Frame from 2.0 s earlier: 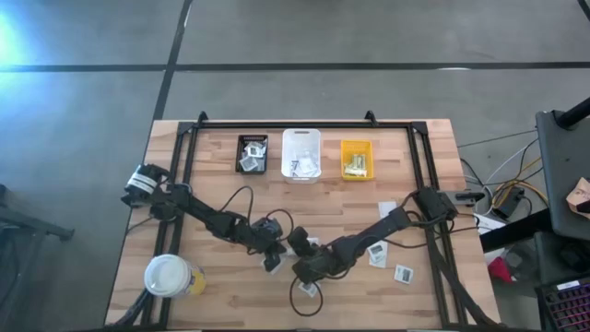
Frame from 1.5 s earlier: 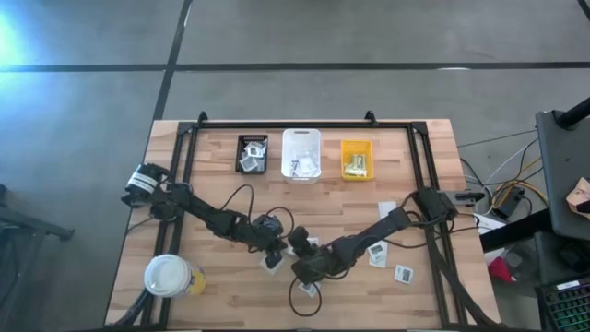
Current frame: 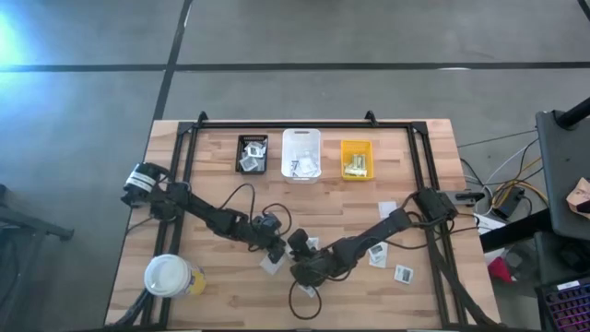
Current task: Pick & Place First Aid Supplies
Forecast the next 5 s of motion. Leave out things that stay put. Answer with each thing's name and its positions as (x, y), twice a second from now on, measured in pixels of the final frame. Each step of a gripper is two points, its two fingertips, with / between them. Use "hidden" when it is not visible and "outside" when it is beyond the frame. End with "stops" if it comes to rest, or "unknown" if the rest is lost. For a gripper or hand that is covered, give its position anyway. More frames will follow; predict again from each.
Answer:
slim ointment packet: (291, 249) (291, 249) (291, 250) (291, 250) (292, 249) (294, 241) (298, 228) hidden hidden hidden hidden
robot's left gripper: (282, 245)/(282, 245) (283, 247)/(283, 247) (286, 247)/(286, 247) (288, 245)/(288, 246) (288, 239)/(290, 245) (273, 222)/(276, 230) (262, 210)/(265, 217) stops
robot's right gripper: (293, 258)/(291, 253) (290, 253)/(288, 249) (289, 255)/(288, 254) (290, 256)/(290, 256) (290, 257)/(290, 257) (291, 250)/(291, 250) (298, 228)/(298, 228) (318, 195)/(318, 195) (344, 160)/(344, 160) (351, 155)/(351, 155) (349, 162)/(349, 162)

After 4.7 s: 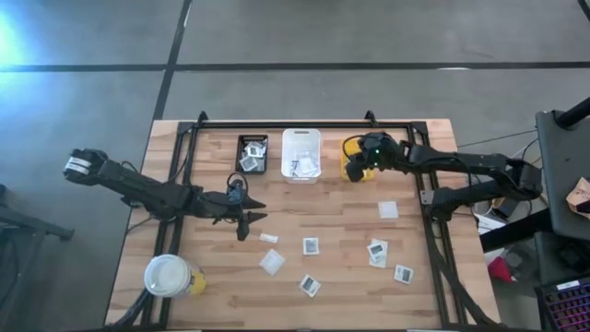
robot's left gripper: (265, 206)/(267, 214) (265, 206)/(267, 214) (265, 206)/(267, 214) (263, 209)/(265, 216) (262, 220)/(263, 227) (273, 227)/(273, 235) (296, 234)/(296, 243) (304, 237)/(304, 237) (308, 243)/(308, 243) (308, 240)/(308, 240) (306, 238)/(306, 238)
robot's right gripper: (350, 157)/(350, 157) (353, 167)/(353, 167) (349, 158)/(353, 154) (344, 169)/(347, 166) (333, 205)/(333, 205) (327, 237)/(327, 237) (326, 255)/(326, 255) (324, 261)/(324, 261) (322, 261)/(322, 261) stops

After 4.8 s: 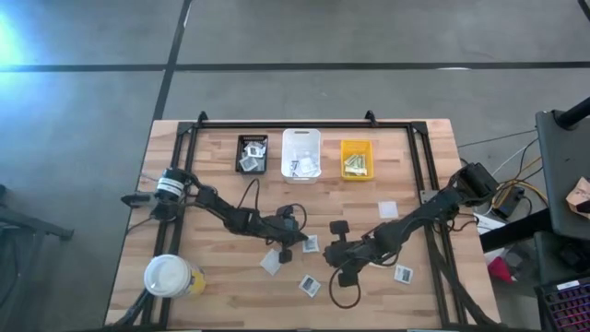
robot's left gripper: (307, 239)/(307, 239) (303, 239)/(303, 239) (303, 240)/(303, 240) (302, 241)/(302, 241) (301, 243)/(301, 243) (304, 244)/(304, 244) (302, 241)/(302, 241) (296, 233)/(296, 233) (297, 227)/(297, 234) (302, 227)/(301, 237) (304, 232)/(302, 241)
robot's right gripper: (324, 255)/(324, 255) (317, 259)/(316, 254) (317, 257)/(314, 250) (313, 247)/(311, 242) (311, 242)/(310, 238) (309, 246)/(308, 246) (309, 247)/(309, 247) (309, 248)/(309, 248) (322, 239)/(322, 239) (321, 235)/(321, 235) (310, 235)/(310, 235)

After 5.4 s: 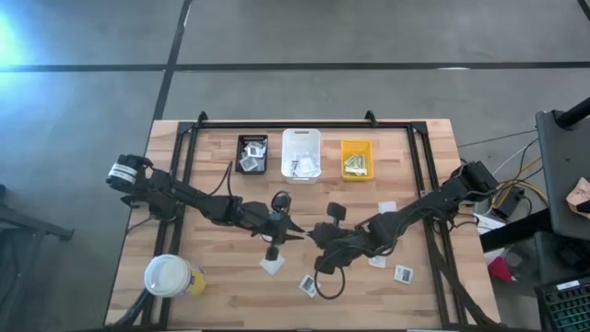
square printed wipe packet: (304, 233) (304, 234) (289, 217) hidden hidden (249, 154) hidden hidden hidden (257, 165) hidden
robot's left gripper: (305, 234)/(304, 239) (304, 236)/(304, 236) (293, 220)/(293, 220) (275, 184)/(275, 184) (254, 156)/(254, 156) (252, 160)/(252, 160) (252, 159)/(252, 159) (256, 162)/(256, 162) (254, 158)/(256, 159) (259, 146)/(263, 149) (269, 160)/(272, 164)
robot's right gripper: (309, 233)/(309, 233) (308, 233)/(308, 232) (311, 230)/(313, 222) (317, 233)/(319, 225) (318, 234)/(319, 228) (318, 233)/(319, 229) (317, 233)/(318, 228) (318, 233)/(318, 229) (319, 235)/(320, 230) (321, 237)/(322, 234) (325, 249)/(326, 247)

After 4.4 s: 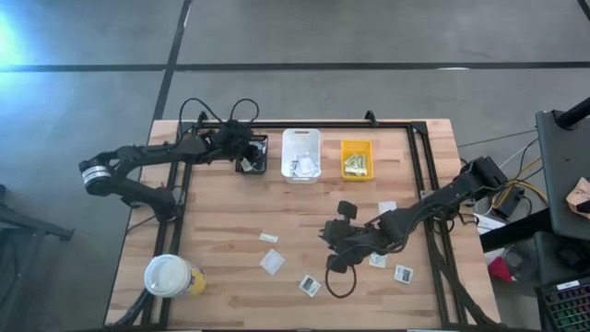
robot's left gripper: (257, 149)/(261, 152) (267, 156)/(270, 159) (278, 191)/(279, 197) (281, 229)/(281, 231) (294, 258)/(294, 258) (299, 277)/(299, 277) (301, 284)/(301, 284) (305, 289)/(305, 289) (305, 279)/(305, 279) (303, 278)/(303, 278) (300, 276)/(300, 276)
robot's right gripper: (320, 235)/(321, 232) (324, 247)/(325, 245) (324, 266)/(324, 264) (316, 288)/(315, 287) (314, 301)/(314, 300) (315, 305)/(314, 304) (314, 305)/(314, 304) (314, 305)/(314, 303) (317, 302)/(317, 301) (316, 299)/(315, 298) (317, 292)/(314, 285)

